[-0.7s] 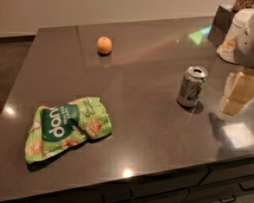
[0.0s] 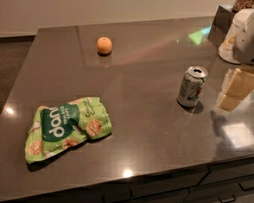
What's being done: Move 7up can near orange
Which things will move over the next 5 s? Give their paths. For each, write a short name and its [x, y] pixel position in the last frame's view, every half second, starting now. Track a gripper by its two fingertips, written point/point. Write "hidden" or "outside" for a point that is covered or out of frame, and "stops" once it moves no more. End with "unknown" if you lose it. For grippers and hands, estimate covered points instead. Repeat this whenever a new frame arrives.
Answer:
7up can: [192, 86] [192, 86] [192, 86] [192, 86] [192, 85] [189, 82] [179, 75] [167, 66] [155, 57] [142, 50] [129, 47]
robot gripper: [221, 107]/[223, 46] [214, 105]/[224, 50] [207, 100]/[220, 57] [197, 99]/[213, 57] [192, 93]/[202, 65] [187, 86]/[192, 70] [178, 80]/[183, 64] [166, 70]/[170, 56] [153, 60]/[157, 47] [140, 52]/[143, 41] [126, 49]/[130, 38]

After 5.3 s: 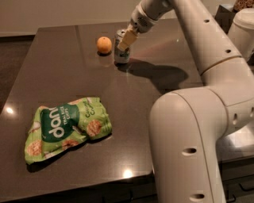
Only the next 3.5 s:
7up can: [122, 46] [117, 45] [114, 42] [115, 42] [114, 44] [113, 46] stops
robot gripper: [120, 48]/[124, 37] [115, 47]/[119, 36] [112, 44]/[116, 33] [112, 44]/[116, 33] [111, 46]/[114, 35] [110, 48]/[113, 37] [107, 51]/[114, 34] [105, 54]/[115, 31]

